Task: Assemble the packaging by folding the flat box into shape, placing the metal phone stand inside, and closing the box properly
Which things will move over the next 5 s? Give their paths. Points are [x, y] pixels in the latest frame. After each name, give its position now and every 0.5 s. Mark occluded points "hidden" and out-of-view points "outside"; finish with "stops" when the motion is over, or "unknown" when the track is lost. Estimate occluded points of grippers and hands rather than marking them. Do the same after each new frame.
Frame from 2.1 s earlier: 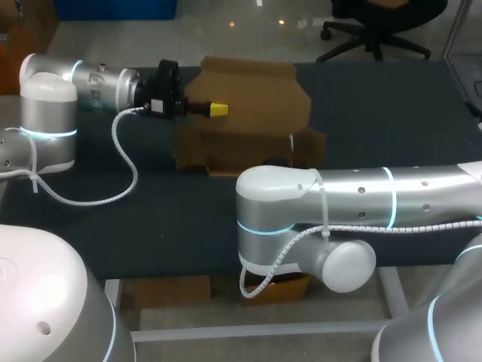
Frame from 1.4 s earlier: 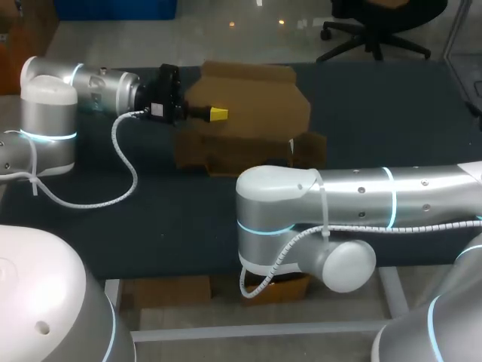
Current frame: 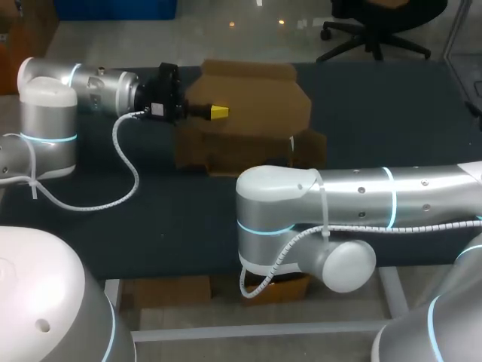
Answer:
robot's right gripper: [257, 173] [257, 173] [261, 174] [272, 187] [286, 193] [301, 192] [315, 186] [327, 181] [333, 176] [335, 167] [333, 157]

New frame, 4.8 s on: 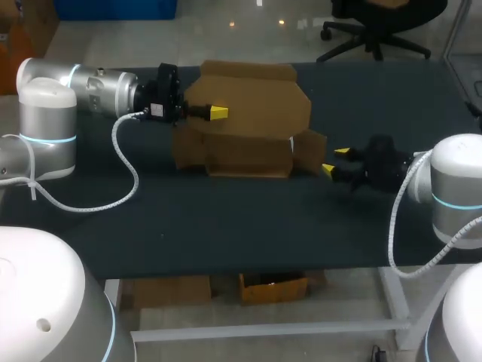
robot's right gripper: [335, 161] [330, 154] [323, 152] [321, 153] [321, 156] [321, 159] [322, 160] [322, 162] [320, 163] stops

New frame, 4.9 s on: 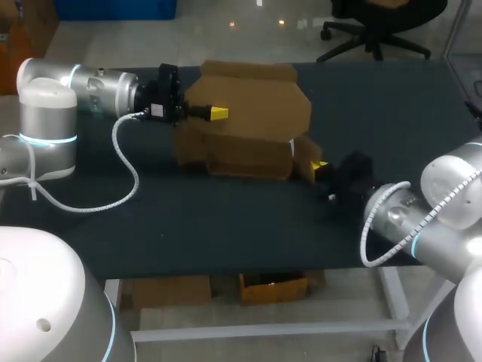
robot's right gripper: [319, 166] [319, 167] [317, 167] [314, 166] [308, 166] [305, 167] [300, 169] [297, 172] [292, 173] [291, 178] [284, 178]

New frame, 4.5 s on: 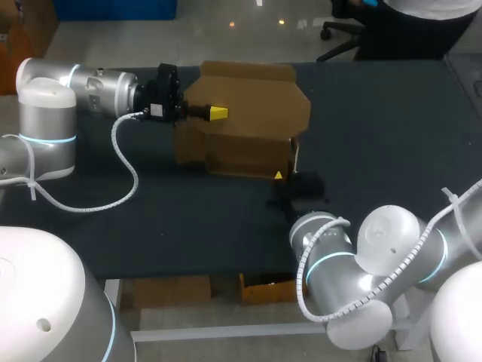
robot's right gripper: [291, 178] [284, 178] [286, 189] [291, 206] [308, 206] [317, 193] [315, 192] [314, 190] [315, 187] [317, 176] [316, 173]

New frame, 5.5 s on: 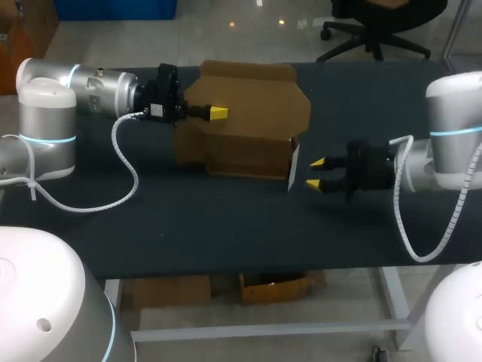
robot's right gripper: [316, 173] [312, 171] [307, 169] [299, 167] [298, 167] [296, 167] [296, 167] [295, 167] [293, 166] stops

